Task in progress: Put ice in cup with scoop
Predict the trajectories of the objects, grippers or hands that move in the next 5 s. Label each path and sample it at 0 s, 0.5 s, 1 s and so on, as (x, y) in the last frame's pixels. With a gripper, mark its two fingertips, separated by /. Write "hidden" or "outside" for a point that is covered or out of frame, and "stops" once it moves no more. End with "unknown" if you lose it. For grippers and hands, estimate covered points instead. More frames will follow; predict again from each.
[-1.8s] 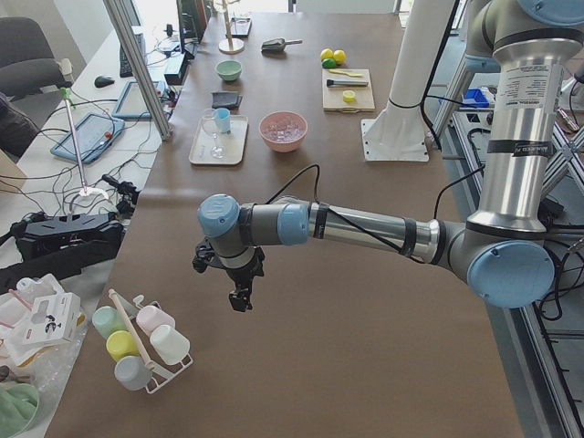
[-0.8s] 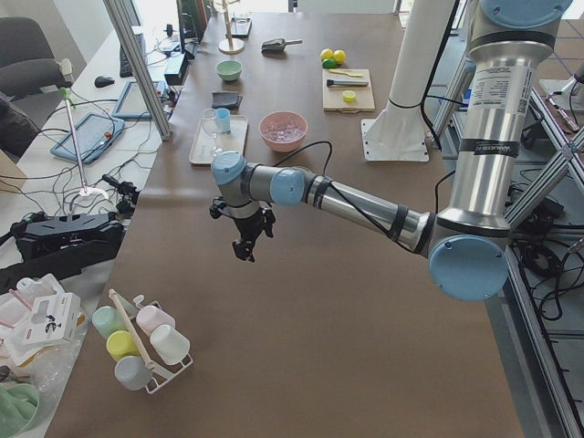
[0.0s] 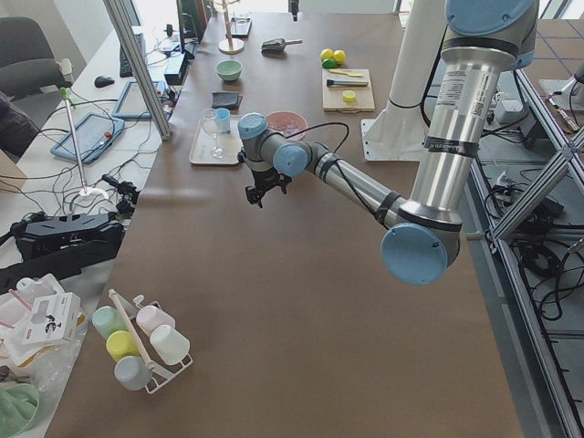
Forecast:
metal scoop: (276, 45) (276, 45) (276, 45) (276, 45) (276, 45) (276, 45) (276, 45) (276, 45) (275, 39) (273, 32) (271, 26)
left gripper: (253, 203)/(262, 207) (259, 190)/(267, 194) (265, 177)/(273, 181) (273, 170)/(280, 173) (275, 167)/(281, 170) (273, 167)/(280, 169) (271, 164)/(277, 167) (268, 162)/(276, 164) (269, 160)/(276, 161) (271, 158)/(277, 157) (272, 156)/(277, 153)
right gripper: (295, 22)/(296, 19) (296, 29)/(296, 26) (296, 36)/(297, 33) (297, 42)/(297, 38) (297, 44)/(297, 40) (297, 45)/(297, 41) (297, 45)/(297, 41) (297, 45)/(297, 41) (297, 37)/(297, 34) (296, 30)/(296, 26) (295, 22)/(295, 18)

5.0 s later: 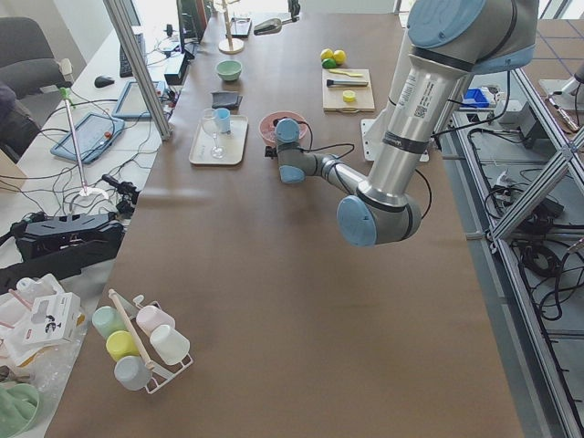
metal scoop: (271, 26) (263, 30) (257, 36) (262, 48) (268, 61) (278, 74) (282, 81) (286, 86) (287, 90) stops
right gripper: (295, 22)/(295, 18) (286, 24)/(285, 21) (279, 26)/(276, 24) (280, 35)/(277, 33) (284, 44)/(280, 42) (291, 54)/(287, 53) (294, 59)/(290, 58) (296, 63)/(293, 63) (298, 66)/(294, 66) (297, 69)/(294, 69) (294, 72)/(291, 72)

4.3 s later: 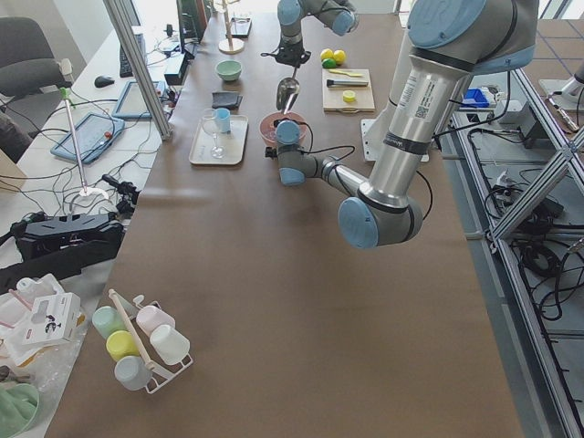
metal scoop: (287, 93) (286, 94) (285, 95) (285, 97) (284, 102) (284, 106) (284, 110) (285, 114) (285, 116) stops
right gripper: (298, 68)/(295, 68) (295, 71)/(292, 71) (292, 75)/(289, 75) (290, 79)/(286, 79) (288, 85)/(285, 85) (288, 91)/(284, 91) (288, 96)/(285, 96) (289, 101)/(285, 101) stops

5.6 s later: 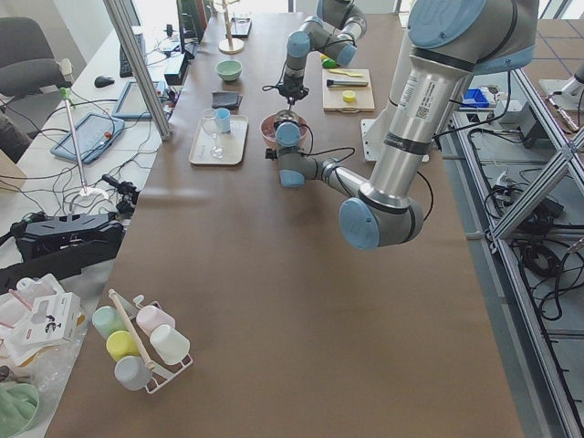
metal scoop: (287, 120) (287, 122) (285, 120) (280, 111) (275, 103) (258, 85) (241, 78) (233, 79) (231, 80) stops
left gripper: (272, 158)/(277, 155) (272, 158)/(278, 156) (273, 159)/(278, 156) (273, 159)/(278, 156) (273, 159)/(278, 156) (270, 159)/(276, 157) (271, 157)/(277, 156) (267, 159)/(272, 159) (255, 167)/(260, 169) (241, 200)/(248, 202) (226, 250)/(234, 249)
right gripper: (293, 104)/(289, 104) (293, 107)/(290, 107) (293, 106)/(289, 105) (290, 98)/(286, 97) (287, 90)/(283, 89) (278, 76)/(275, 73) (266, 69)/(263, 66) (258, 67)/(255, 64) (255, 63)/(251, 61) (252, 62)/(248, 60) (249, 63)/(246, 60)

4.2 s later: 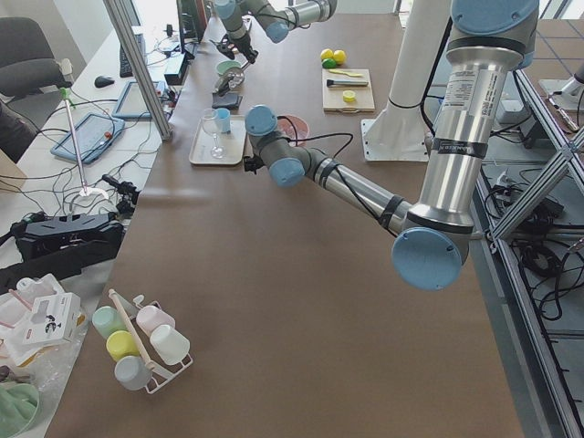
metal scoop: (231, 80) (230, 82) (230, 84) (229, 87) (230, 89) (232, 92) (238, 73) (246, 52) (259, 35) (273, 21) (280, 25)
left gripper: (250, 171)/(255, 173) (235, 220)/(242, 220) (220, 269)/(229, 267) (212, 308)/(221, 304) (217, 322)/(226, 318) (223, 336)/(231, 331) (226, 332)/(235, 327) (230, 326)/(238, 321) (232, 322)/(240, 317) (233, 320)/(242, 315) (231, 316)/(239, 310)
right gripper: (254, 62)/(250, 59) (251, 62)/(247, 60) (248, 63)/(245, 61) (246, 64)/(242, 62) (245, 66)/(242, 64) (245, 68)/(241, 66) (256, 54)/(252, 51) (269, 36)/(266, 34) (283, 27)/(281, 24) (297, 21)/(297, 18) (302, 26)/(302, 23)

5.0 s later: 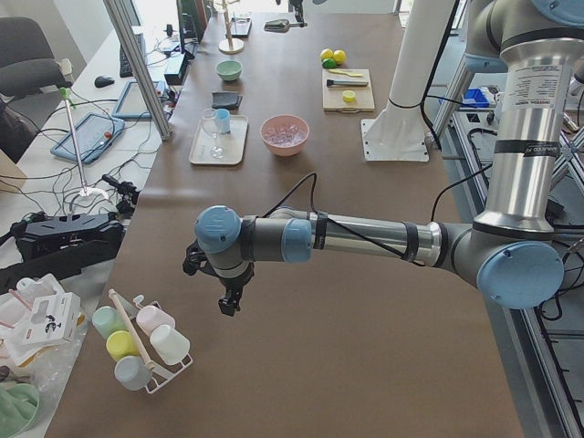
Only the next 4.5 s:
metal scoop: (280, 26) (279, 33) (277, 41) (277, 47) (277, 50) (277, 52) stops
right gripper: (302, 26)/(302, 23) (301, 35)/(301, 31) (299, 43)/(299, 39) (298, 49)/(298, 45) (299, 51)/(299, 47) (299, 52)/(299, 49) (298, 52)/(298, 48) (296, 51)/(296, 46) outside outside

